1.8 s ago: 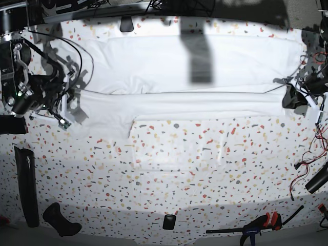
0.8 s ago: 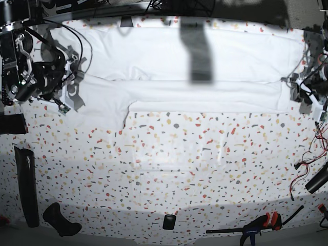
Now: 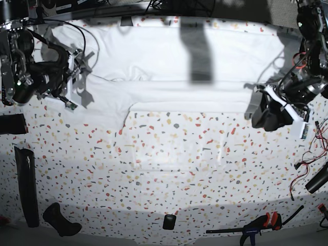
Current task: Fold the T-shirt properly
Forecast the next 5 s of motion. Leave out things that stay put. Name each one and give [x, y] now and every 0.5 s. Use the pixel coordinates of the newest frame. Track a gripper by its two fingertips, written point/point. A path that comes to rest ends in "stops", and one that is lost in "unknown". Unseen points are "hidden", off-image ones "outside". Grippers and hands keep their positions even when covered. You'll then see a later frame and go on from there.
white T-shirt: [168, 72] [168, 72] [168, 72] [167, 79] [165, 91] [165, 92] [166, 92] [169, 105] [170, 110] stops
robot's left gripper: [262, 127]/[251, 123] [259, 115]/[248, 111] [256, 98]/[246, 95] [238, 80]/[228, 77] [226, 106]/[218, 104] [240, 93]/[231, 88] [257, 67]/[247, 62] [253, 78]/[244, 74] [252, 87]/[243, 83] [250, 98]/[240, 93] [250, 99]/[240, 94]
robot's right gripper: [87, 73]/[79, 83] [103, 74]/[96, 86] [99, 93]/[91, 104] [102, 89]/[93, 96] [100, 99]/[91, 104] [100, 99]/[91, 104] [100, 99]/[91, 104] [102, 103]/[92, 108] [106, 121]/[96, 126] [83, 173]/[71, 177] [65, 177]/[55, 175]

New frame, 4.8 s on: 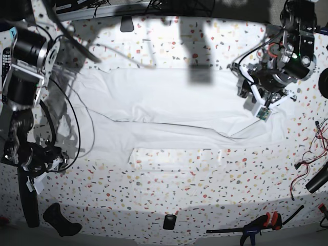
white T-shirt: [169, 111] [169, 111] [168, 111] [167, 112] [168, 111] [169, 110] [169, 105] [166, 97] [162, 89] [155, 84] [138, 91]
robot's left gripper: [250, 99]/[240, 94] [247, 99]/[237, 93] [245, 98]/[235, 93] [245, 98]/[235, 93] [245, 98]/[235, 93] [254, 110]/[244, 105] [255, 111]/[245, 106] [239, 94]/[229, 88] [196, 67]/[188, 59] [174, 55]/[166, 46] [175, 56]/[167, 47]
robot's right gripper: [67, 172]/[57, 172] [67, 177]/[58, 174] [88, 163]/[79, 161] [84, 165]/[84, 165] [96, 172]/[95, 172] [106, 142]/[105, 142] [88, 85]/[87, 86] [64, 62]/[63, 62] [59, 66]/[59, 67] [68, 56]/[68, 57] [61, 90]/[61, 91]

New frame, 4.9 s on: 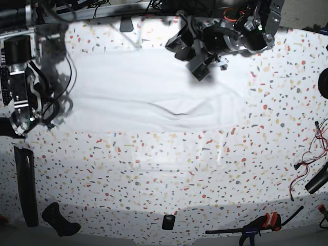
white T-shirt: [139, 91] [134, 92] [152, 111] [170, 130] [171, 133] [166, 131] [160, 130] [160, 127] [158, 118] [158, 115] [160, 114]
black rectangular bar: [11, 128] [11, 135] stops
robot's left gripper: [174, 54]/[167, 45] [177, 61]/[169, 53] [182, 77]/[175, 72] [210, 96]/[203, 91] [248, 105]/[241, 100] [253, 106]/[246, 100] [258, 107]/[251, 102] [259, 107]/[251, 102] [260, 108]/[253, 103] [263, 106]/[255, 101] [264, 105]/[256, 100]
robot's right gripper: [59, 88]/[59, 88] [63, 91]/[63, 91] [66, 94]/[65, 94] [118, 129]/[117, 130] [103, 131]/[102, 131] [80, 132]/[79, 133] [83, 153]/[83, 153] [63, 147]/[62, 147] [63, 113]/[63, 113] [65, 103]/[63, 105] [91, 111]/[83, 118]

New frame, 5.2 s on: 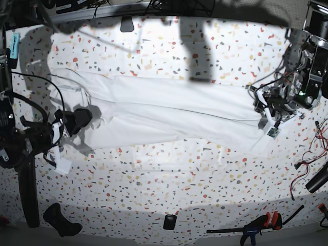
white T-shirt: [161, 114] [172, 111] [174, 111] [173, 115] [172, 120] [173, 120] stops
robot's left gripper: [264, 105]/[257, 99] [280, 121]/[271, 116] [257, 149]/[248, 143] [254, 141]/[247, 137] [257, 141]/[249, 137] [280, 142]/[272, 138] [287, 155]/[279, 150] [285, 158]/[277, 154] [291, 143]/[280, 139] [298, 158]/[288, 160] [302, 143]/[293, 146]
robot's right gripper: [92, 125]/[85, 133] [98, 146]/[87, 154] [123, 139]/[112, 147] [125, 127]/[113, 135] [116, 127]/[105, 131] [95, 130]/[83, 134] [96, 131]/[84, 134] [107, 150]/[95, 157] [88, 181]/[74, 188] [89, 162]/[76, 169] [92, 163]/[79, 170]

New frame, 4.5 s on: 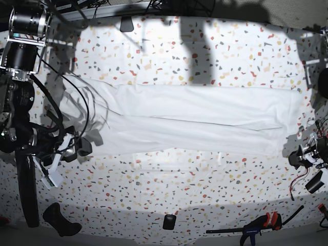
robot's left gripper: [298, 158]/[288, 160] [303, 141]/[294, 144] [298, 128]/[289, 132] [300, 128]/[287, 133] [301, 127]/[288, 132] [301, 134]/[288, 138] [304, 137]/[290, 139] [286, 126]/[274, 129] [272, 128]/[261, 131] [306, 148]/[293, 151] [291, 127]/[277, 128]

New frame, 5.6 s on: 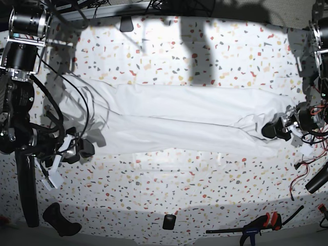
white T-shirt: [174, 119] [174, 119] [174, 119] [177, 121] [179, 123] [165, 123] [154, 122] [150, 122] [148, 121] stops
robot's left gripper: [273, 127]/[262, 130] [272, 132]/[263, 137] [273, 137]/[262, 142] [269, 132]/[264, 133] [271, 148]/[270, 148] [219, 148]/[217, 148] [199, 125]/[196, 125] [188, 133]/[186, 132] [181, 135]/[179, 135] [151, 144]/[143, 140] [200, 137]/[190, 132]
robot's right gripper: [92, 163]/[79, 170] [92, 163]/[79, 170] [92, 163]/[79, 170] [92, 163]/[79, 170] [92, 163]/[79, 170] [90, 179]/[77, 186] stops

